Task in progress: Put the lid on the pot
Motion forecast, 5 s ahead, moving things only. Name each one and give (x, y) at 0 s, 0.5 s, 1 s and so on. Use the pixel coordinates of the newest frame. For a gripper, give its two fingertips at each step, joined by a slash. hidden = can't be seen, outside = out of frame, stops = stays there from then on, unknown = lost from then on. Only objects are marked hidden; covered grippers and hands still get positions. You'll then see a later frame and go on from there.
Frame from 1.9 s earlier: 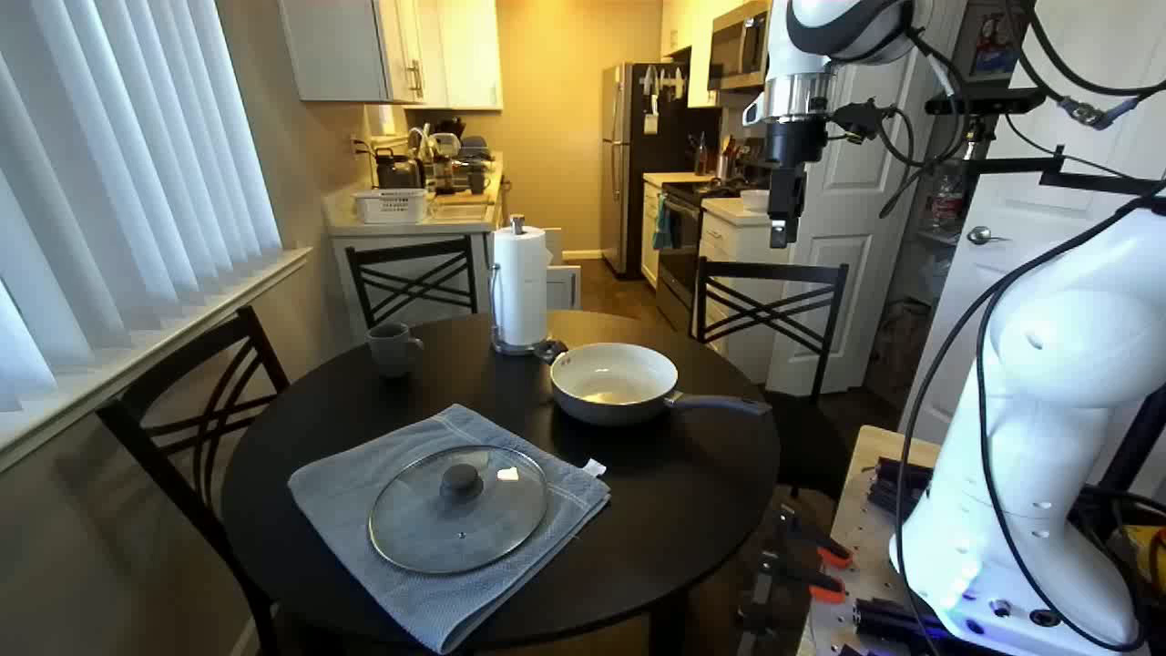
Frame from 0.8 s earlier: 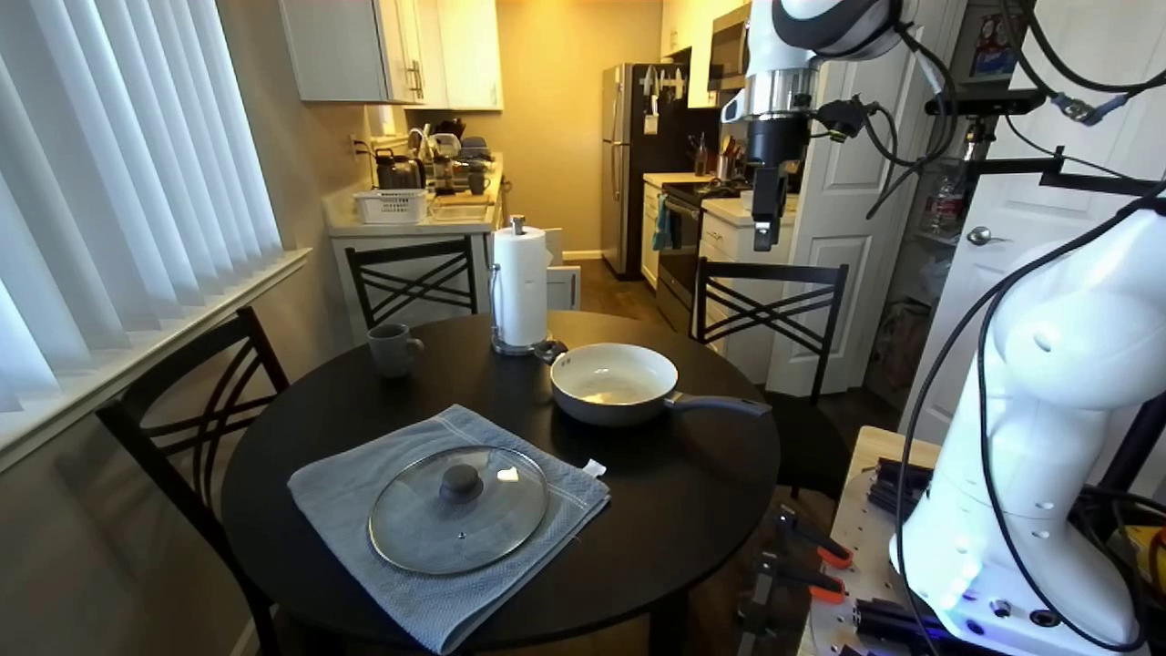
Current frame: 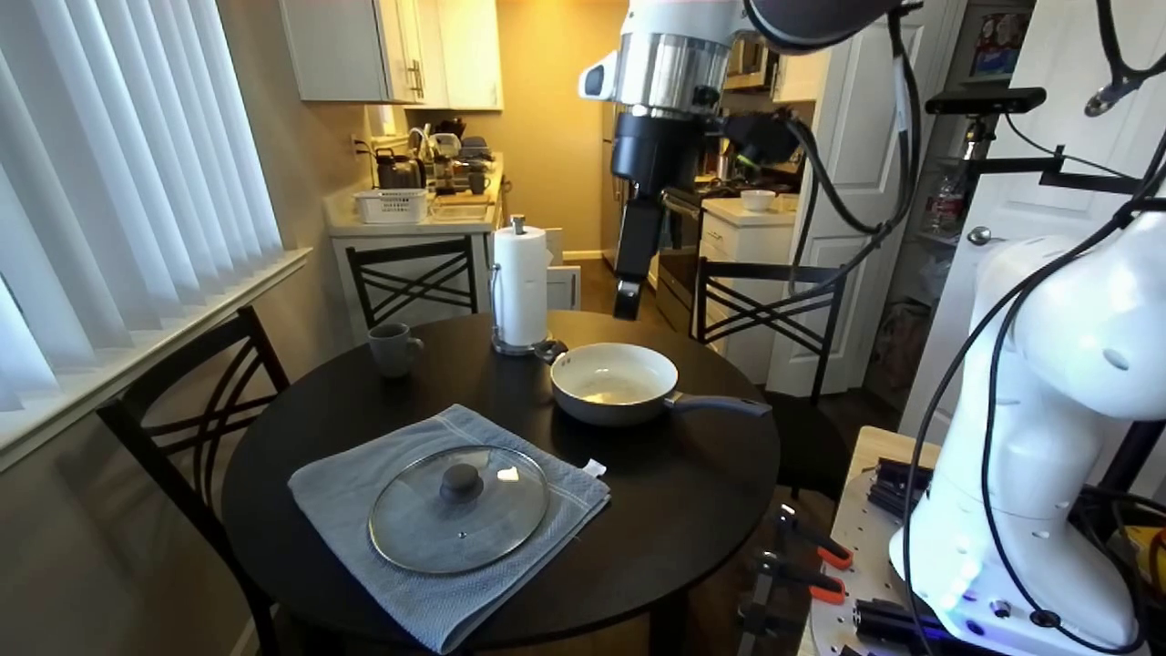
gripper: (634, 286)/(625, 316) (551, 378)/(526, 427) (528, 388)/(497, 433) (528, 388)/(497, 432) (524, 393)/(490, 436) (495, 455)/(451, 497) (485, 466)/(441, 505) (496, 453)/(452, 483) (482, 465)/(435, 496) (482, 460)/(435, 490) (488, 474)/(443, 505)

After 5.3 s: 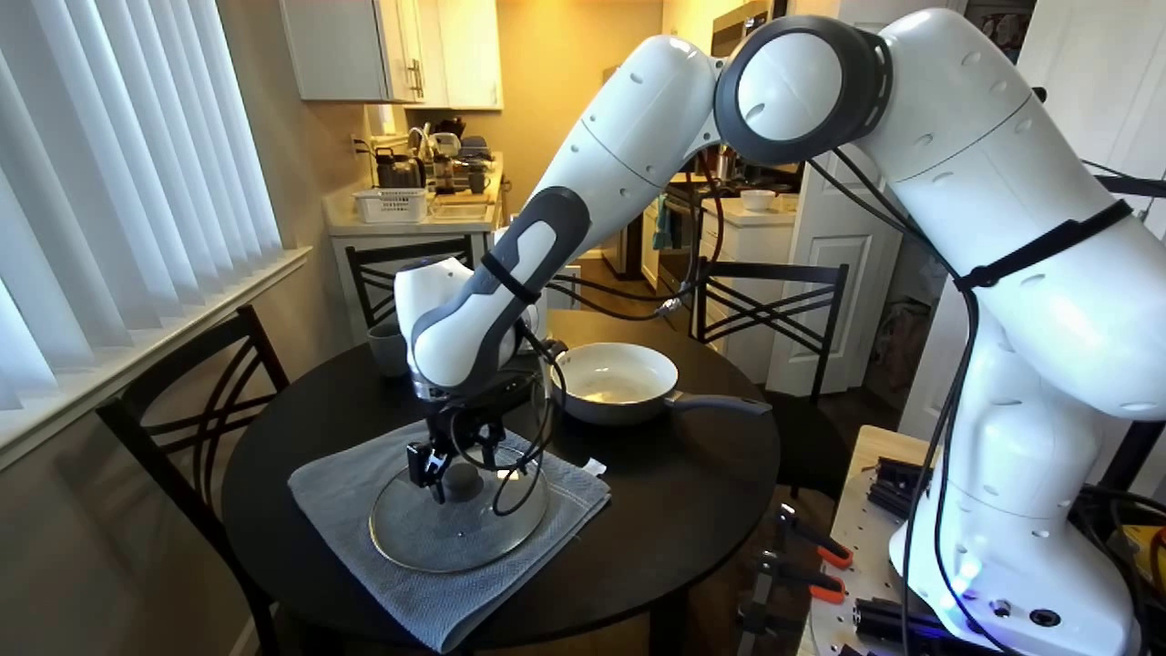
glass lid with knob: (459, 507) (459, 506) (459, 505) (456, 487) (460, 453) (498, 422) (548, 383) (590, 378) (614, 373) stops
gripper: (489, 470)/(443, 499) (486, 473)/(446, 497) (478, 476)/(448, 493) (475, 465)/(445, 481) (476, 428)/(446, 442) (512, 398)/(484, 410) (567, 358)/(541, 366) (603, 365)/(578, 371) (632, 363)/(606, 365) (641, 366)/(615, 366) (628, 365)/(601, 366)

